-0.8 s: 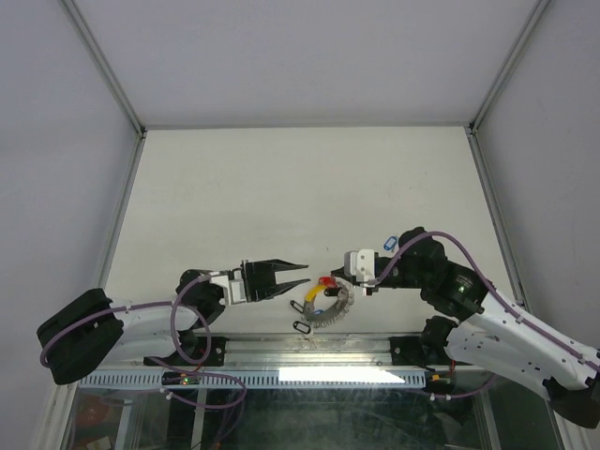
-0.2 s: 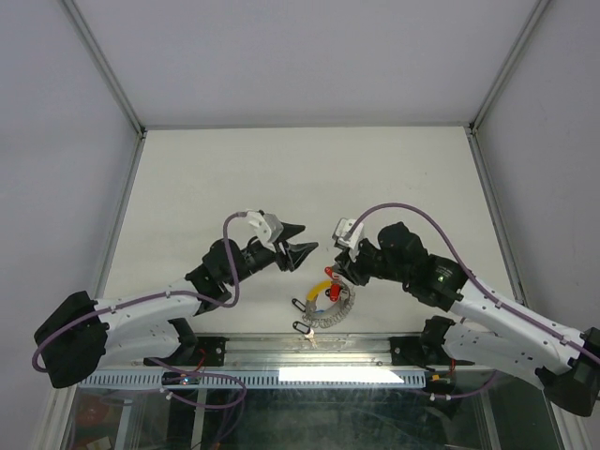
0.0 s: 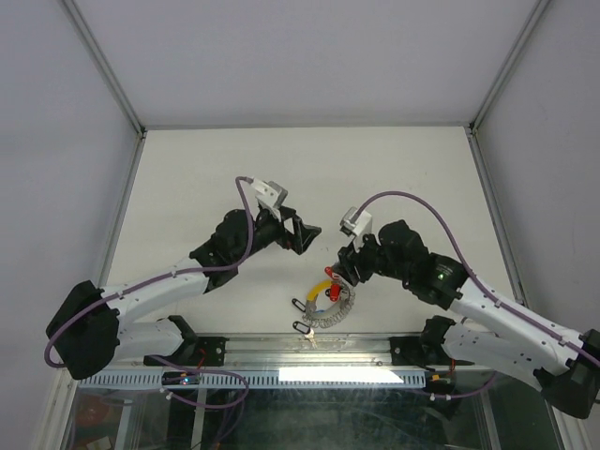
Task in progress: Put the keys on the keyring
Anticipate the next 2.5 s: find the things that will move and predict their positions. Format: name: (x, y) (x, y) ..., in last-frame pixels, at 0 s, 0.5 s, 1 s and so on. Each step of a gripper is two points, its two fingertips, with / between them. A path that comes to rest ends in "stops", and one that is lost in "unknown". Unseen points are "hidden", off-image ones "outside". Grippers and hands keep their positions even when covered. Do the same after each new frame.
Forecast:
large keyring with tagged keys: (325, 303) (325, 304) (320, 298) (333, 259) (352, 226) (352, 226)
robot's left gripper: (296, 211)/(319, 228) (262, 205)/(290, 208) (258, 207)/(285, 210) (251, 197)/(281, 198) (218, 191)/(248, 184) (183, 191)/(218, 185)
robot's right gripper: (333, 266)/(342, 254) (328, 277)/(332, 275) (315, 291)/(318, 288) (346, 229)/(360, 229) (345, 207)/(371, 198) (383, 207)/(415, 204)

